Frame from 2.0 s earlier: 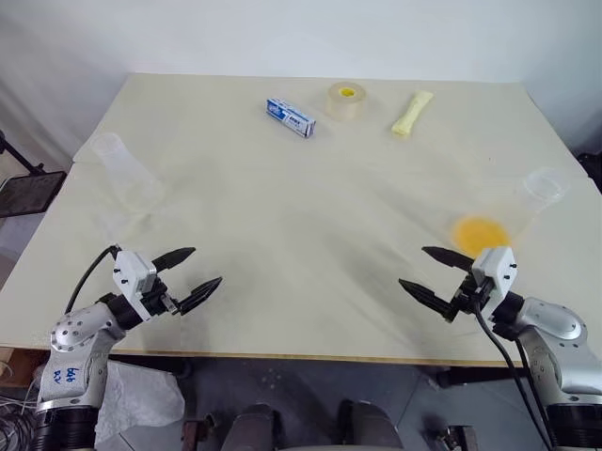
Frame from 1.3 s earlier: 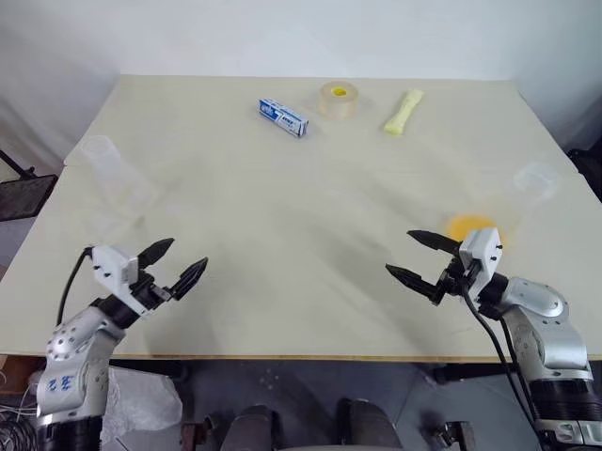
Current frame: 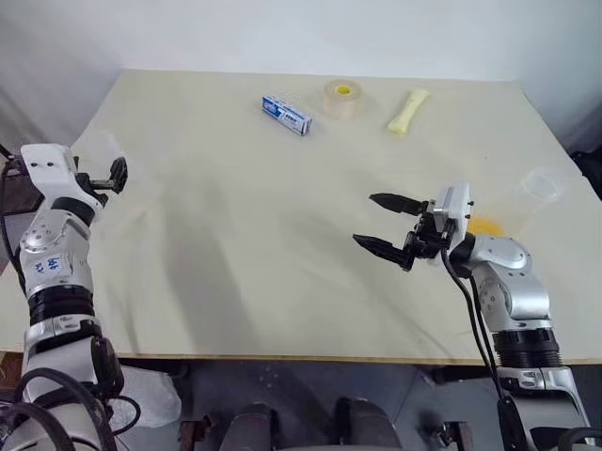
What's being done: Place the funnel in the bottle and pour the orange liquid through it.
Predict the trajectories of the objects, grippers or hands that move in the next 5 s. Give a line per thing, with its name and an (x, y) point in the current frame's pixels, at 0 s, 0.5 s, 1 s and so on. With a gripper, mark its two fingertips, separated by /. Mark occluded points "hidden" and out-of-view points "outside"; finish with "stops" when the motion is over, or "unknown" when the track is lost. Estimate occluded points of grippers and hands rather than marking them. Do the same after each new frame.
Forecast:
small translucent conical flask: (121, 173) (116, 171) (117, 134) (279, 136) (331, 215) (332, 219) stops
clear plastic funnel: (117, 223) (111, 223) (119, 219) (115, 220) (127, 216) (129, 217) (130, 218) (130, 218) (131, 219) (128, 219) (136, 218)
left gripper: (77, 160)/(122, 157) (85, 155)/(123, 151) (75, 109)/(119, 111) (270, 105)/(290, 128) (339, 186)/(348, 207) (325, 190)/(342, 216) (285, 196)/(308, 225) (169, 229)/(201, 248) (90, 239)/(135, 244) (97, 220)/(134, 220) (121, 222)/(132, 222)
right gripper: (369, 196)/(353, 235) (370, 195)/(352, 235) (373, 192)/(355, 230) (404, 200)/(384, 241) (423, 213)/(396, 249) (425, 213)/(397, 248) (424, 215)/(397, 251) (418, 219)/(398, 259) (407, 215)/(393, 256) stops

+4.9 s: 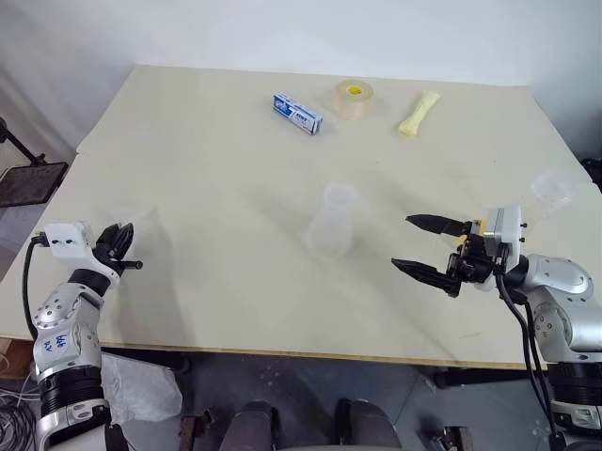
clear plastic funnel: (134, 221) (144, 209) (235, 144) (301, 151) (328, 175) (335, 192) (338, 192) (341, 189) stops
left gripper: (119, 224)/(132, 224) (129, 214)/(134, 215) (221, 142)/(226, 147) (284, 147)/(286, 154) (308, 163)/(310, 169) (317, 173)/(317, 179) (299, 169)/(302, 186) (275, 163)/(281, 192) (262, 187)/(267, 220) (264, 192)/(269, 229) (262, 197)/(269, 235)
right gripper: (405, 219)/(391, 259) (406, 215)/(391, 256) (418, 203)/(397, 244) (421, 215)/(395, 252) (427, 221)/(396, 257) (430, 226)/(398, 260) (459, 230)/(421, 257) (495, 233)/(449, 253) (539, 243)/(485, 252) (567, 230)/(513, 230) (575, 212)/(524, 210)

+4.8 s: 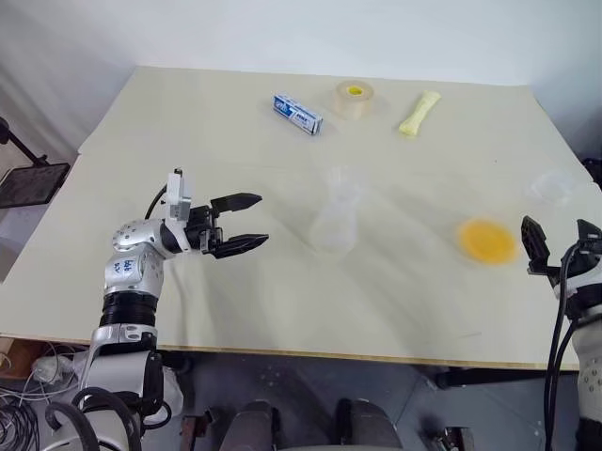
small translucent conical flask: (336, 219) (335, 219) (334, 220) (330, 221) (327, 221) stops
large clear plastic bottle: (514, 218) (515, 217) (516, 216) (452, 177) (410, 147) (390, 125) (394, 115) (397, 110) (399, 107) (396, 103) (394, 100)
right gripper: (578, 219)/(526, 216) (570, 202)/(520, 200) (561, 186)/(515, 183) (482, 139)/(431, 147) (400, 149)/(381, 126) (350, 164)/(356, 111) (353, 160)/(355, 106) (356, 158)/(355, 105) (356, 158)/(352, 108) (352, 159)/(346, 113) (350, 160)/(342, 115)

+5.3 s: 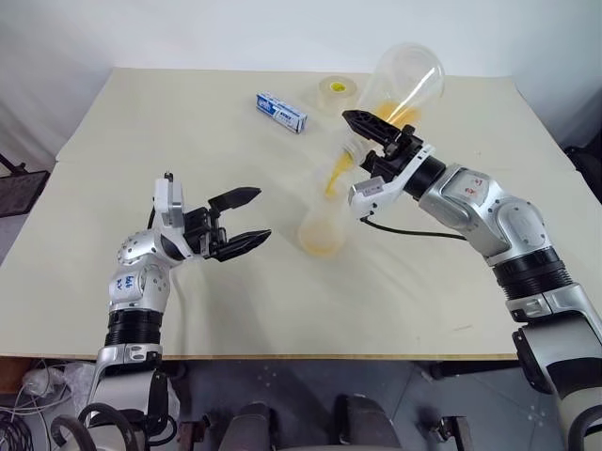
large clear plastic bottle: (395, 98) (395, 99) (395, 93) (393, 95) (394, 91) (388, 92) (392, 89) (395, 103) (457, 120) (472, 161) (469, 176)
left gripper: (262, 190)/(271, 231) (261, 191)/(271, 232) (259, 192)/(268, 233) (259, 192)/(268, 233) (259, 192)/(268, 233) (259, 192)/(268, 233) (259, 192)/(268, 233) (259, 187)/(270, 225) (255, 189)/(269, 221) (250, 189)/(266, 220) (244, 192)/(262, 221)
right gripper: (351, 159)/(342, 113) (352, 161)/(342, 116) (352, 157)/(341, 112) (352, 160)/(341, 117) (352, 158)/(340, 114) (349, 161)/(333, 120) (353, 160)/(337, 117) (352, 153)/(354, 100) (487, 94)/(443, 96) (495, 109)/(452, 121) (483, 115)/(439, 137)

